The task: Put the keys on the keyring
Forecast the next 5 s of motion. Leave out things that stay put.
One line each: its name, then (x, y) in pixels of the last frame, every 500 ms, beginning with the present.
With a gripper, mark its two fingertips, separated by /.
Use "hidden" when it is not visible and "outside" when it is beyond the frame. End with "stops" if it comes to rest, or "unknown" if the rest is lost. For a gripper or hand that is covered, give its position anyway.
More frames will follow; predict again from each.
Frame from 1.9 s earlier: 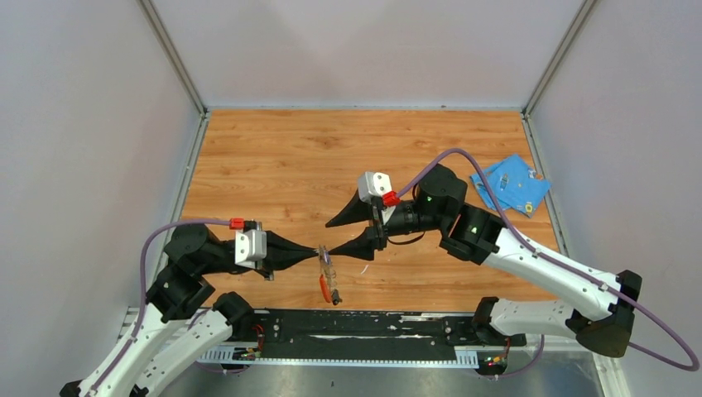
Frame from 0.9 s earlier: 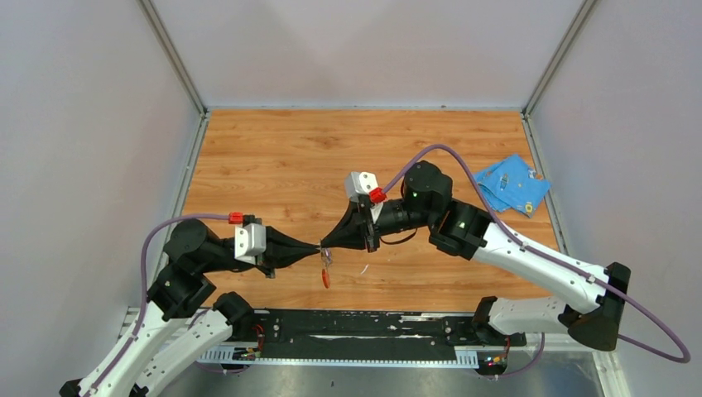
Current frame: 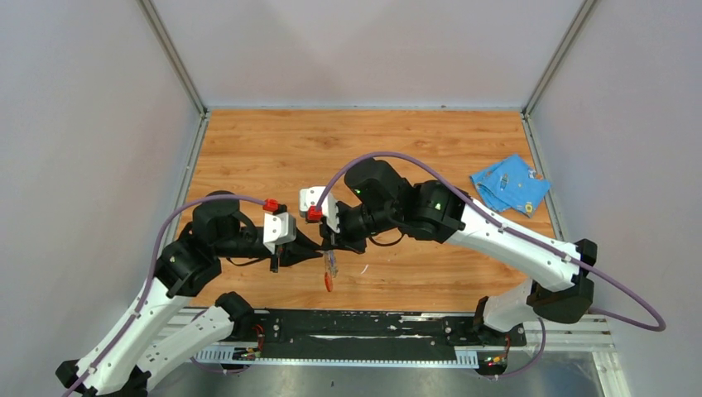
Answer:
metal keyring with red grip and keys: (330, 270) (326, 269) (318, 269) (327, 257) (324, 252) (319, 248) (321, 247) (319, 246) (318, 246) (321, 254) (325, 263)
robot's left gripper: (323, 249)/(323, 253) (322, 250)/(322, 250) (317, 249)/(317, 249) (320, 237)/(320, 237) (318, 233)/(318, 233) (317, 227)/(317, 227) (317, 227)/(317, 227) (317, 227)/(317, 227) (314, 225)/(314, 225) (315, 227)/(315, 227) (320, 244)/(320, 244)
robot's right gripper: (322, 248)/(322, 248) (319, 248)/(319, 248) (329, 249)/(331, 227) (324, 253)/(330, 223) (329, 229)/(330, 225) (329, 242)/(334, 226) (320, 230)/(327, 213) (318, 224)/(319, 222) (325, 229)/(325, 229) (326, 245)/(331, 226) (327, 237)/(325, 216)

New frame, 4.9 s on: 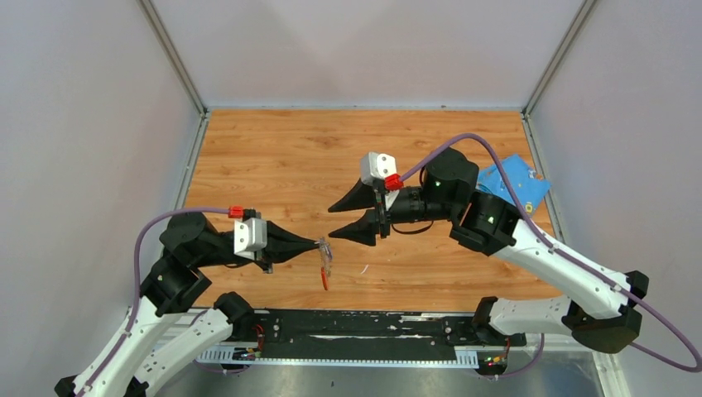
metal keyring with red grip and keys: (325, 263) (326, 265) (327, 267) (326, 264) (324, 264) (329, 258) (333, 253) (326, 245) (328, 239) (331, 236) (330, 242)
robot's left gripper: (320, 243)/(320, 243) (320, 243)/(320, 243) (320, 242)/(320, 242) (322, 238)/(323, 248) (322, 246)/(322, 249) (321, 247)/(321, 247) (324, 231)/(324, 231) (324, 222)/(324, 222) (324, 219)/(324, 219) (322, 215)/(322, 215) (324, 220)/(324, 220)
robot's right gripper: (328, 233)/(327, 211) (325, 246)/(322, 231) (319, 240)/(319, 238) (321, 240)/(321, 240) (319, 246)/(319, 246) (318, 252)/(318, 243) (337, 248)/(343, 222) (329, 232)/(338, 210) (332, 219)/(334, 216) (337, 226)/(337, 226) (336, 236)/(336, 235)

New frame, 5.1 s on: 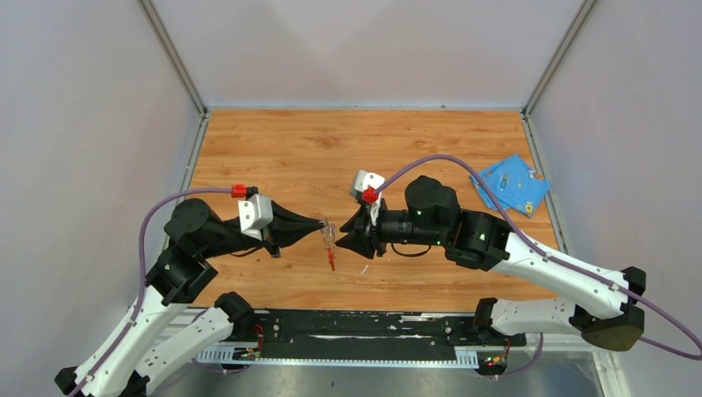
metal keyring with red grip and keys: (330, 245) (330, 253) (329, 261) (326, 265) (326, 269) (329, 270) (331, 267) (330, 259) (331, 254) stops
robot's left gripper: (324, 222)/(324, 222) (326, 234)/(326, 234) (326, 237)/(326, 237) (325, 237)/(324, 254) (324, 244)/(323, 253) (326, 245)/(326, 251) (325, 249)/(325, 249) (325, 245)/(325, 245) (330, 227)/(330, 227) (329, 230)/(329, 230) (328, 232)/(328, 232)
robot's right gripper: (335, 242)/(339, 230) (334, 237)/(337, 217) (326, 237)/(326, 235) (325, 238)/(325, 238) (328, 247)/(328, 247) (324, 247)/(324, 247) (323, 251)/(323, 251) (330, 255)/(332, 231) (339, 237)/(346, 213) (332, 236)/(333, 220) (328, 233)/(328, 233)

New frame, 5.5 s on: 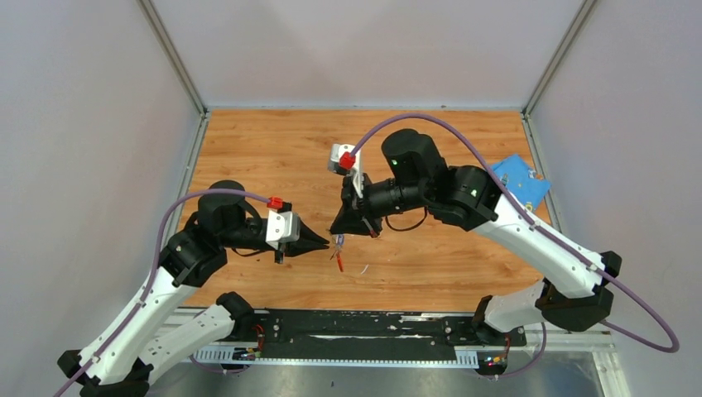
metal keyring with red grip and keys: (338, 251) (341, 264) (335, 268) (344, 272) (335, 269) (333, 268) (333, 264) (331, 258) (332, 255) (330, 242) (327, 229)
robot's left gripper: (330, 243)/(330, 245) (329, 243)/(329, 250) (328, 240)/(327, 251) (330, 250)/(330, 250) (328, 242)/(328, 242) (329, 245)/(329, 245) (329, 244)/(329, 244) (329, 239)/(329, 239) (328, 237)/(328, 237) (326, 228)/(326, 228) (319, 197)/(319, 197)
robot's right gripper: (330, 230)/(330, 230) (333, 244)/(333, 244) (330, 248)/(330, 248) (328, 249)/(328, 249) (346, 254)/(349, 235) (337, 247)/(341, 225) (334, 254)/(336, 232) (332, 249)/(334, 239) (333, 241)/(333, 241) (340, 252)/(349, 225) (331, 252)/(349, 218)

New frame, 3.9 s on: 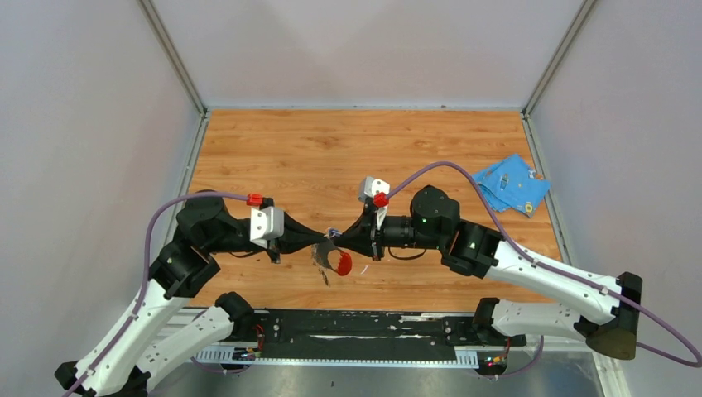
metal keyring with red grip and keys: (332, 257) (330, 244) (328, 231) (326, 221) (324, 223) (322, 225) (322, 226) (348, 216) (389, 201) hidden (352, 214)
robot's left gripper: (328, 237)/(328, 237) (327, 231)/(327, 231) (319, 198)/(319, 198) (316, 195)/(316, 195) (317, 197)/(317, 197) (316, 198)/(316, 198) (316, 199)/(316, 199) (293, 173)/(321, 198) (255, 168)/(284, 176) (257, 179)/(283, 185) (256, 173)/(282, 179)
robot's right gripper: (333, 241)/(333, 241) (338, 252)/(346, 227) (334, 252)/(352, 218) (319, 235)/(339, 204) (317, 238)/(333, 211) (325, 219)/(332, 211) (319, 225)/(319, 224) (343, 211)/(343, 210) (378, 179)/(378, 179) (363, 196)/(363, 195) (340, 228)/(346, 199)

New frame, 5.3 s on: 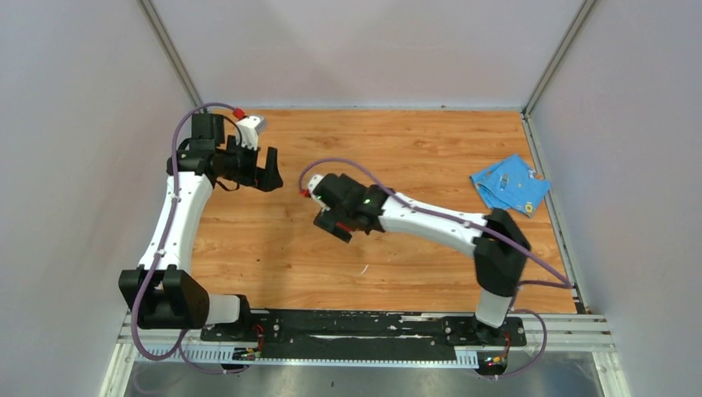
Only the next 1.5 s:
robot's left gripper: (255, 174)/(281, 182) (259, 199)/(284, 209) (259, 190)/(285, 199) (251, 201)/(279, 207)
robot's right gripper: (345, 227)/(362, 199) (438, 194)/(471, 194) (477, 198)/(508, 205) (471, 199)/(502, 204)

